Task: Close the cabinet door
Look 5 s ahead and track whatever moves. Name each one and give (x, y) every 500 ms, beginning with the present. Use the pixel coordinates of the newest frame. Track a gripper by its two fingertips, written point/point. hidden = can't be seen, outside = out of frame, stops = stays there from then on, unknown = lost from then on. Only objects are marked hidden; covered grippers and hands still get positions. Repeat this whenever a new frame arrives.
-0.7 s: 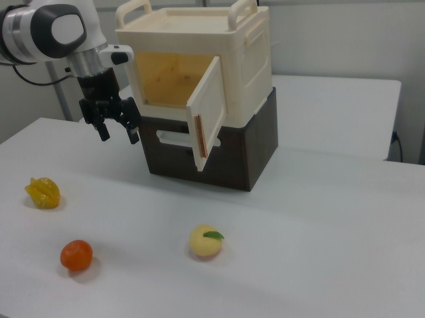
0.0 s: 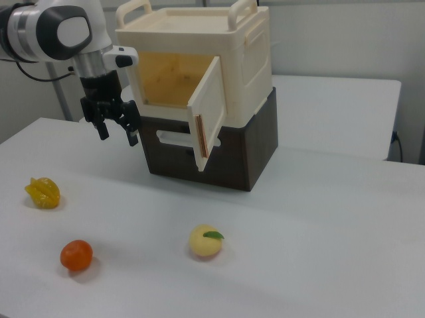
cream cabinet door: (208, 111) (208, 111) (208, 111) (208, 111) (208, 111) (208, 111) (207, 111) (201, 110) (193, 100) (185, 90) (179, 82)
gripper: (134, 144)/(107, 139) (130, 147)/(115, 144) (123, 146)/(123, 146) (135, 114)/(135, 114) (166, 91)/(165, 91) (200, 85)/(200, 85) (212, 94)/(212, 94) (198, 97)/(198, 97) (169, 92)/(168, 92) (149, 79)/(148, 79) (160, 72)/(160, 71)

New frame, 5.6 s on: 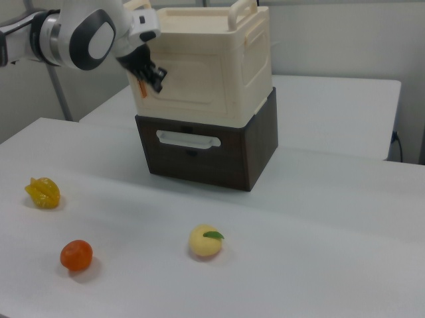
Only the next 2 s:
gripper: (159, 91)/(159, 90) (136, 126)/(135, 126) (112, 145)/(112, 145) (125, 146)/(109, 145) (129, 143)/(99, 141)

